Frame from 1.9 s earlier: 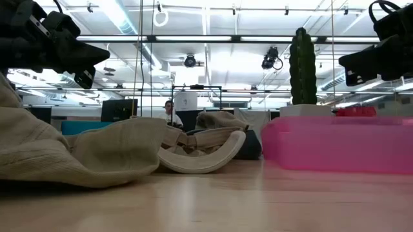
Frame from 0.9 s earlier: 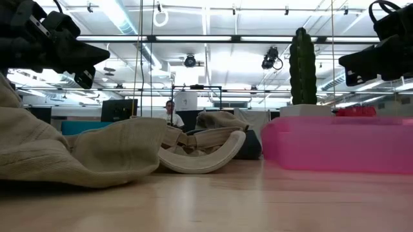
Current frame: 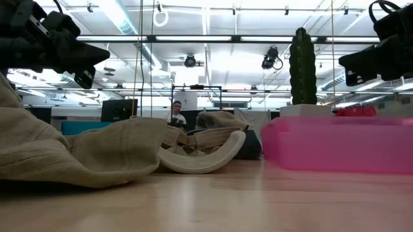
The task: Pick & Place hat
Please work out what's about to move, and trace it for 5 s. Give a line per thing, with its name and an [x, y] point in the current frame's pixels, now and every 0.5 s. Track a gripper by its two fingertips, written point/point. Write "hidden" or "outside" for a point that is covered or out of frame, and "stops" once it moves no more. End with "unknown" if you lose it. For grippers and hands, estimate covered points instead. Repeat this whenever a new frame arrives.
robot's left gripper: [108, 55]/[108, 55] [109, 56]/[109, 56] [109, 56]/[109, 56] [110, 51]/[110, 51] [115, 48]/[115, 48] [113, 21]/[113, 21] outside outside outside outside outside
robot's right gripper: [340, 63]/[339, 63] [340, 63]/[339, 63] [340, 63]/[339, 63] [338, 53]/[338, 53] [336, 43]/[335, 44] [327, 22]/[326, 23] outside outside outside [229, 7]/[237, 22] [221, 38]/[231, 47]

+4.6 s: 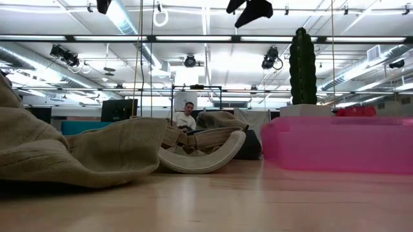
tan baseball cap: [221, 126] [221, 126] [221, 126] [221, 126] [222, 125] [226, 114] [232, 79] [234, 31] [218, 30] [210, 35] [206, 32]
robot's left gripper: outside outside outside outside outside [140, 1]/outside [140, 1]/outside outside outside outside outside
robot's right gripper: [229, 13]/[237, 27] [218, 50]/[229, 57] [207, 91]/[220, 94] [203, 110]/[217, 111] [214, 123]/[225, 121] [228, 106]/[229, 106] [242, 44]/[242, 44] outside [222, 3]/[222, 3] [217, 9]/[217, 9] [213, 5]/[213, 5]

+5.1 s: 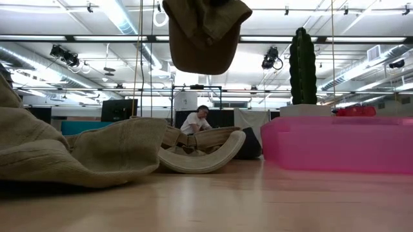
tan baseball cap: [206, 32] [203, 34] [201, 37] [170, 46] [154, 63] [138, 79] [133, 101] [135, 108] [136, 117] [134, 121] [133, 122]
robot's left gripper: outside outside [193, 1]/[194, 1] [169, 10]/[169, 10] [150, 20]/[150, 20] [141, 42]/[141, 42] [138, 68]/[138, 68] [137, 73]/[137, 74] [140, 86]/[140, 86] [138, 95]/[138, 95] [137, 97]/[137, 97]
robot's right gripper: [213, 4]/[213, 4] [212, 5]/[212, 5] [211, 6]/[212, 7] [217, 0]/[221, 4] [219, 1]/[224, 6] outside/[223, 5] outside/[223, 5] stops

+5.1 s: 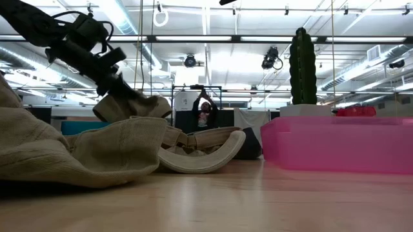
tan baseball cap: [133, 122] [130, 122] [128, 119] [126, 116] stops
robot's left gripper: [136, 94]/[136, 94] [132, 97]/[132, 99] [130, 85]/[134, 86] [118, 100]/[122, 98] [123, 90]/[130, 79] [131, 54]/[137, 38] [129, 51]/[130, 31] [124, 41]/[125, 13] [118, 22]/outside [79, 13]/outside [50, 34]/[84, 26]
robot's right gripper: outside/[221, 3] outside/[221, 3] outside/[221, 3] outside/[221, 3] outside/[222, 4] [223, 6]/[230, 14] [227, 22]/[234, 32] [234, 49]/[240, 57] [227, 34]/[232, 44] [234, 20]/[238, 31] [240, 21]/[243, 32]

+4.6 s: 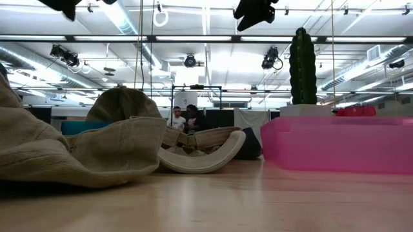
tan baseball cap: [68, 146] [68, 146] [68, 146] [68, 146] [48, 146] [44, 109] [89, 37] [153, 9] [177, 2] hidden hidden
robot's left gripper: [70, 20]/[95, 1] [39, 34]/[74, 27] [1, 42]/[45, 44] outside/[18, 92] outside/[11, 99] [15, 77]/[16, 77] outside outside outside outside outside
robot's right gripper: [236, 20]/[239, 31] [240, 21]/[244, 33] [237, 12]/[239, 25] [234, 10]/[236, 22] [233, 8]/[234, 21] [231, 7]/[233, 20] [233, 9]/[235, 21] outside/[244, 6] outside outside outside

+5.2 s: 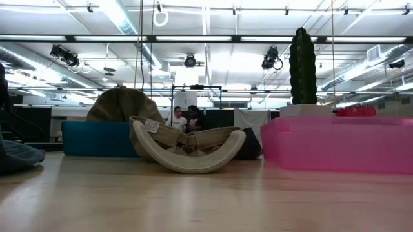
tan baseball cap: hidden hidden hidden hidden [236, 17] [228, 23] [228, 27] [229, 29] [226, 33] [213, 33] [159, 51]
robot's left gripper: outside outside outside outside outside outside outside outside outside outside [158, 23]/[159, 23]

